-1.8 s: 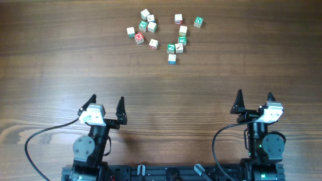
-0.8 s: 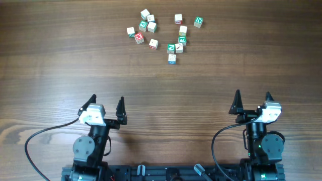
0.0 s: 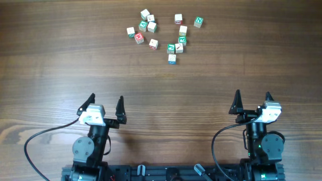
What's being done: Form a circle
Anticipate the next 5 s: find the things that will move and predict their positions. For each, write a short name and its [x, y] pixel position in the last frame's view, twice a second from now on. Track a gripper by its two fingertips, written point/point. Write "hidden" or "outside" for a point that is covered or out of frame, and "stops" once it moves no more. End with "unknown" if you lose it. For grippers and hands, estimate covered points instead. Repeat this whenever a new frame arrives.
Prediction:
white block with red side: [153, 44] [153, 44] [153, 44] [153, 44] [153, 44] [153, 44] [153, 44] [153, 42] [153, 41] [182, 60] [202, 77]
robot's left gripper: [94, 94]/[121, 97] [106, 95]/[130, 101] [104, 88]/[129, 93] [119, 64]/[142, 64] [135, 46]/[157, 49] [139, 40]/[161, 44] [143, 42]/[163, 47] [148, 44]/[160, 47] [150, 44]/[156, 46] [184, 64]/[191, 68] [196, 78]/[202, 81]

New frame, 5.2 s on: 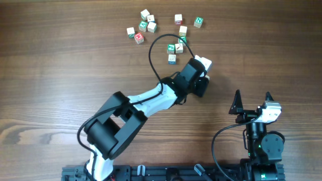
white block with blue side: [172, 59] hidden hidden hidden hidden hidden [221, 61] hidden [229, 71] stops
robot's left gripper: [202, 79]/[208, 82] [196, 79]/[206, 85] [193, 66]/[214, 76] [157, 51]/[179, 54] [171, 59]/[178, 60] [185, 57]/[189, 59] [216, 58]/[221, 60] [226, 72]/[233, 74] [210, 66]/[223, 70] [134, 57]/[161, 59] [98, 86]/[124, 78]

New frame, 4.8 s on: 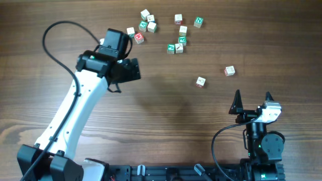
white block with blue side: [229, 71] [229, 71] [229, 71] hidden [229, 71] hidden hidden hidden hidden hidden [248, 72]
robot's left gripper: [109, 77]/[135, 72] [97, 92]/[123, 84] [92, 95]/[119, 85] [100, 103]/[125, 93] stops
robot's right gripper: [238, 89]/[266, 91] [238, 89]/[266, 91] [232, 89]/[256, 90] [214, 71]/[234, 75] [220, 70]/[243, 71] [221, 71]/[231, 71] [232, 71]/[238, 73] [240, 71]/[245, 75] [246, 67]/[251, 72] [237, 68]/[254, 83] [206, 54]/[226, 66]

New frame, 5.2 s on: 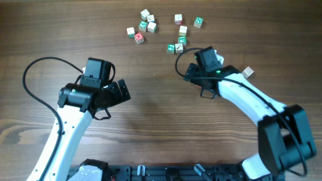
robot's right gripper: [187, 74]/[208, 83] [194, 80]/[202, 83] [203, 80]/[208, 82] [223, 76]/[228, 78] [224, 73]/[230, 75] [225, 76]/[230, 78] [228, 74]/[233, 77] [231, 74]/[236, 76] [230, 73]/[238, 77] [229, 72]/[241, 78] [231, 72]/[239, 75]

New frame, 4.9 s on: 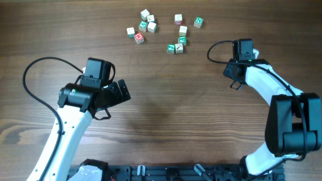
robot's right gripper: [231, 72]/[239, 75] [231, 72]/[238, 75] [232, 72]/[239, 75] [226, 70]/[245, 78] [204, 45]/[226, 51] [170, 35]/[189, 40] [177, 38]/[187, 40] [184, 37]/[190, 38] [244, 64]/[252, 69] [234, 81]/[237, 87] [243, 80]/[246, 86]

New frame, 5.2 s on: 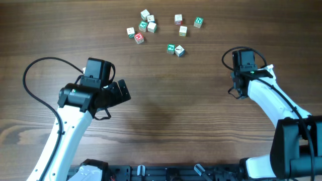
robot's right gripper: [242, 80]/[244, 86] [247, 81]/[249, 88] [243, 77]/[249, 92] [243, 89]/[243, 89] [248, 98]/[248, 98] [245, 96]/[245, 96] [243, 91]/[243, 91] [240, 90]/[240, 90] [239, 90]/[239, 90] [258, 80]/[258, 80] [254, 70]/[254, 70]

